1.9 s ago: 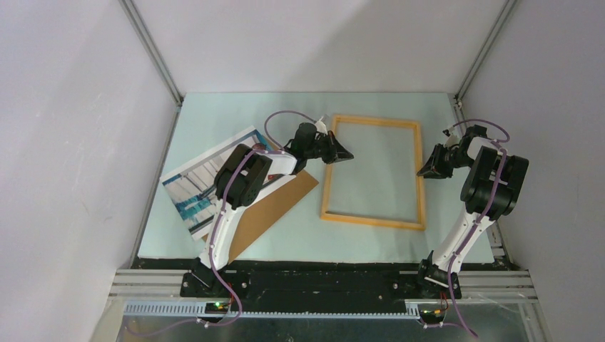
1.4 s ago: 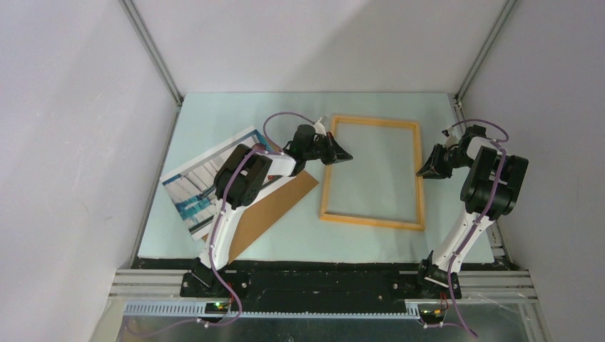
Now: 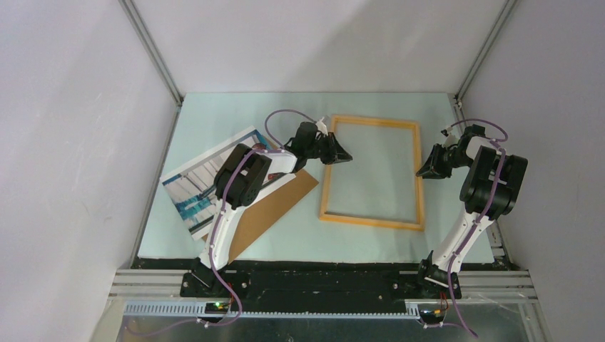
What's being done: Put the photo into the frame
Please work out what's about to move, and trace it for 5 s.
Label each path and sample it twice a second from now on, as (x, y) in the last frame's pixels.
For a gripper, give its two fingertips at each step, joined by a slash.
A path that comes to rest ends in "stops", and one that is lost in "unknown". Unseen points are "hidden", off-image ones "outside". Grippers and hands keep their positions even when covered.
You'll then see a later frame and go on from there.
robot's right gripper: (418, 175)/(420, 176) (418, 175)/(420, 176) (417, 175)/(420, 176) (417, 175)/(419, 176) (417, 175)/(419, 176) (417, 169)/(420, 170) (416, 169)/(420, 172) (416, 166)/(425, 171) (400, 146)/(410, 148) (365, 159)/(374, 156) (364, 166)/(372, 164)

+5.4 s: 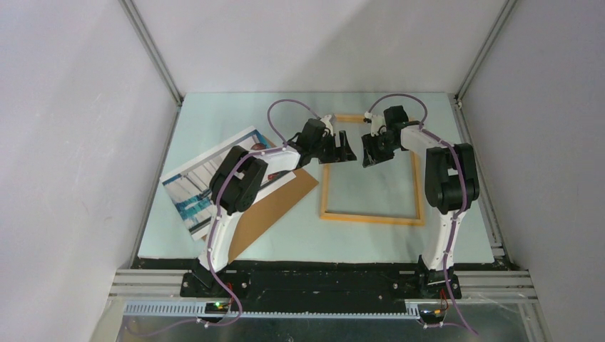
robot's left gripper: (339, 160)/(356, 158) (332, 160)/(350, 158) (318, 158)/(338, 156) (315, 156)/(335, 155) (317, 161)/(336, 162) (323, 166)/(341, 167) (324, 173)/(342, 174) (325, 177)/(343, 179) (328, 183)/(346, 187) (328, 178)/(346, 183) (306, 146)/(328, 156)
robot's right gripper: (364, 166)/(373, 163) (366, 165)/(374, 163) (366, 165)/(375, 163) (365, 164)/(378, 161) (381, 153)/(396, 151) (399, 164)/(413, 164) (413, 165)/(428, 166) (416, 171)/(425, 172) (420, 176)/(423, 177) (416, 179)/(428, 182) (388, 156)/(411, 151)

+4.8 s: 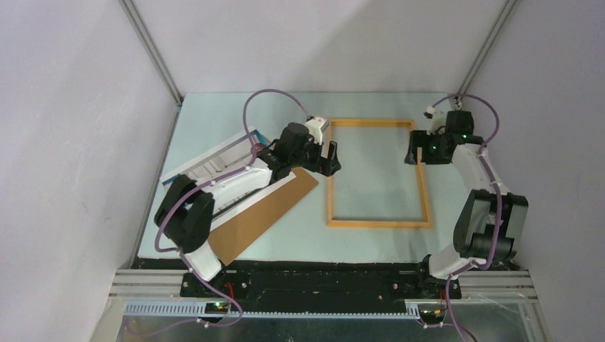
robot's left gripper: (318, 157)/(339, 165) (255, 141)/(280, 148) (199, 174)/(225, 171) (164, 206)/(190, 195) (164, 211)/(186, 197) (165, 204)/(186, 191) (170, 207)/(191, 196) (173, 200)/(196, 190) (175, 193)/(197, 183) stops
robot's right gripper: (406, 161)/(426, 161) (343, 161)/(362, 149) (292, 151)/(308, 138) (273, 167)/(288, 155) (265, 176)/(278, 164) (264, 179)/(277, 168) (273, 182)/(286, 170) (290, 180)/(303, 168) stops

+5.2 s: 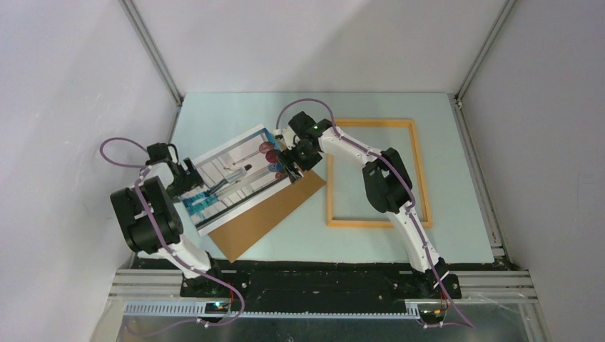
wooden picture frame: (375, 173) (379, 172) (382, 172) (388, 172) stops
printed photo: (233, 178) (238, 177) (242, 177) (249, 176) (252, 175) (253, 174) (252, 174) (252, 173) (252, 172) (253, 171) (249, 157)
brown backing board: (251, 194) (255, 193) (259, 193) (266, 193) stops
robot's left gripper: (180, 200)/(200, 187) (185, 203)/(205, 190) (192, 202)/(212, 190) (201, 202)/(220, 190) (206, 194)/(221, 184) (212, 194)/(226, 184) (202, 196)/(219, 187) (208, 192)/(223, 184) (208, 189)/(218, 184) (208, 187)/(208, 187) (209, 166)/(209, 166)
robot's right gripper: (294, 182)/(307, 170) (293, 180)/(307, 170) (291, 181)/(304, 171) (289, 181)/(302, 171) (291, 178)/(305, 169) (292, 178)/(304, 169) (292, 178)/(304, 169) (291, 178)/(304, 169) (291, 178)/(304, 169) (291, 178)/(304, 169) (293, 163)/(309, 152)

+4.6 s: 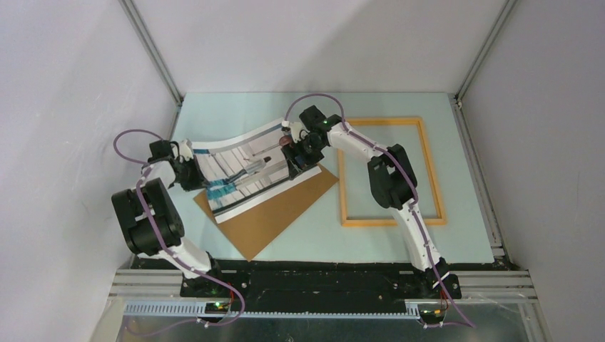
printed photo: (253, 170) (247, 152) (261, 158) (272, 163) (276, 172) (278, 186) (278, 196) (278, 199) (289, 179) (304, 121) (307, 136)
robot's left gripper: (210, 185)/(210, 185) (209, 162)/(209, 162) (221, 160)/(221, 160) (235, 177)/(235, 177) (239, 182)/(239, 182) (239, 198)/(239, 198) (237, 200)/(237, 200) (237, 197)/(237, 197) (233, 186)/(240, 196) (212, 149)/(235, 167) (204, 135)/(226, 141)
robot's right gripper: (292, 178)/(306, 169) (295, 153)/(311, 141) (298, 146)/(313, 134) (298, 135)/(311, 119) (308, 130)/(320, 114) (307, 145)/(310, 120) (297, 168)/(294, 143) (296, 175)/(294, 168) (300, 165)/(300, 165) (324, 102)/(324, 102) (328, 133)/(328, 133)

